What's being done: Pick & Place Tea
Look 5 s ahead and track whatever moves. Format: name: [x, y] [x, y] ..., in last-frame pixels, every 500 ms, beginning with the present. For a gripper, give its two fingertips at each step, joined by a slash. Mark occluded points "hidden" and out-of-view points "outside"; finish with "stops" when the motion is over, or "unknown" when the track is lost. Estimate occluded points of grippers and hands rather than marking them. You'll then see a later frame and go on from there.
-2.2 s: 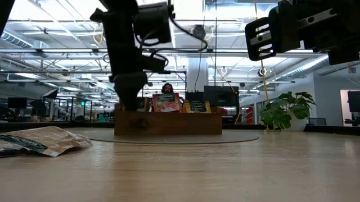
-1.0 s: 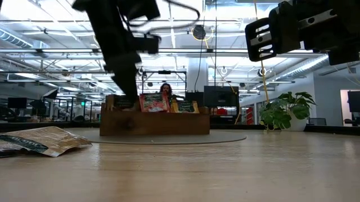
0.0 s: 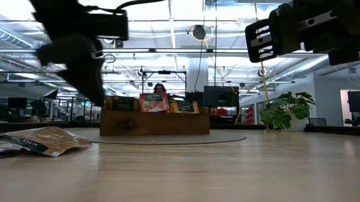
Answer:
tan tea packet: [12, 146] [12, 146] [12, 146] [17, 146] [40, 141] [63, 136] [100, 106] [173, 1] [170, 2] hidden hidden
tan tea packet: [44, 141] [44, 141] [44, 141] [43, 141] [40, 142] [37, 142] [32, 142] [20, 141] stops
robot's left gripper: [102, 103]/[99, 108] [126, 106]/[127, 109] [127, 106]/[128, 109] [65, 102]/[61, 101] [43, 141]/[34, 145] [64, 150]/[58, 152] [53, 128]/[53, 128] outside outside outside outside
robot's right gripper: outside/[283, 7] outside/[283, 8] outside/[283, 8] outside/[283, 12] outside/[283, 12] outside/[284, 12] [305, 8]/[271, 23] [241, 20]/[226, 18] outside outside [196, 44]/[182, 36]

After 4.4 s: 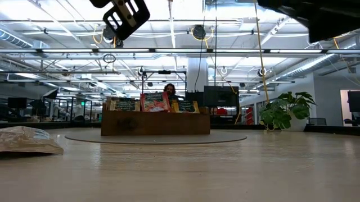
robot's left gripper: outside outside outside outside outside outside outside [97, 2]/[94, 0] [94, 9]/[92, 7] [107, 29]/[105, 28] [103, 32]/[102, 30]
robot's right gripper: outside outside outside outside outside outside outside [135, 9]/[135, 9] [136, 31]/[136, 31] [128, 11]/[126, 12] outside

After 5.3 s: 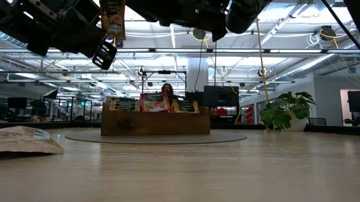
tan tea packet: [113, 16] [113, 18] [113, 21] [114, 28] [118, 41] [122, 79] [125, 93] [123, 101] [121, 108] stops
robot's left gripper: [106, 33]/[105, 32] [106, 35]/[105, 33] [107, 38]/[105, 37] [108, 43]/[107, 41] [123, 56]/[111, 44] [127, 49]/[116, 35] stops
robot's right gripper: outside outside [112, 6]/[112, 6] [110, 12]/[110, 12] [111, 28]/[111, 28] [123, 63]/[123, 63] [124, 81]/[124, 81] [120, 93]/[120, 93] [122, 96]/[122, 96] [120, 89]/[124, 89] [97, 68]/[102, 69]

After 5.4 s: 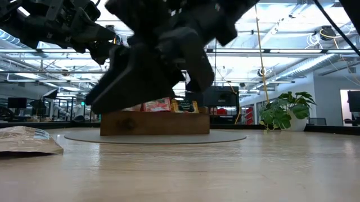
tan tea packet: [20, 141] [20, 141] [20, 141] [17, 141] [11, 138] [18, 98] [73, 34] [136, 20] [148, 19] stops
robot's left gripper: [127, 50]/[117, 36] [127, 50]/[117, 36] [127, 50]/[117, 36] [127, 50]/[117, 36] [127, 49]/[117, 36] [127, 49]/[117, 36] [128, 48]/[117, 34] [130, 28]/[121, 8] [140, 42]/[130, 24] [145, 13]/outside [162, 21]/[147, 6]
robot's right gripper: [94, 109]/[88, 104] [48, 99]/[51, 92] [17, 117]/[29, 108] [35, 126]/[44, 119] [16, 157]/[28, 145] [17, 134]/[18, 133] [84, 45]/[84, 46] [152, 20]/[151, 21] [152, 23]/[151, 24] [151, 26]/[151, 27] [151, 28]/[151, 29]

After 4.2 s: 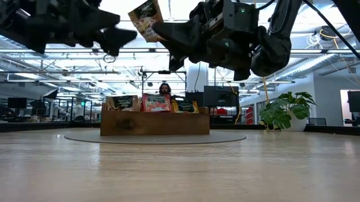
tan tea packet: [148, 21] [148, 21] [148, 22] [147, 24] [145, 32] [129, 71] [119, 99] [118, 103] stops
robot's left gripper: [138, 34]/[121, 18] [160, 22]/[146, 5] [157, 19]/[141, 4] [152, 15]/[139, 4] [149, 26]/[148, 26] [129, 62]/[129, 62] [121, 93]/[121, 93] [120, 101]/[120, 101] [122, 102]/[123, 102] [122, 80]/[124, 78] [122, 83]/[122, 83]
robot's right gripper: [152, 25]/[151, 26] [151, 26]/[151, 26] [151, 28]/[151, 29] [151, 28]/[151, 29] [151, 31]/[149, 33] [149, 35]/[147, 40] stops

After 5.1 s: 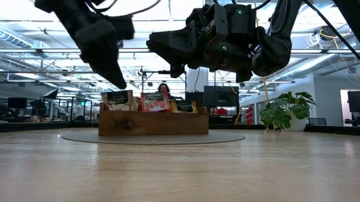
robot's left gripper: [126, 89]/[126, 88] [122, 111]/[122, 111] [121, 117]/[121, 117] [120, 126]/[120, 126] [120, 113]/[120, 113] [122, 92]/[122, 92] [42, 74]/[34, 67] outside outside outside [107, 47]/[107, 47]
robot's right gripper: [149, 35]/[146, 40] [149, 35]/[146, 40] [149, 36]/[146, 41] [149, 36]/[146, 41] [149, 36]/[146, 40] [148, 37]/[146, 42] [151, 38]/[148, 43] [152, 35]/[148, 40] [152, 31]/[148, 37] [152, 37]/[148, 43] [152, 45]/[148, 50]

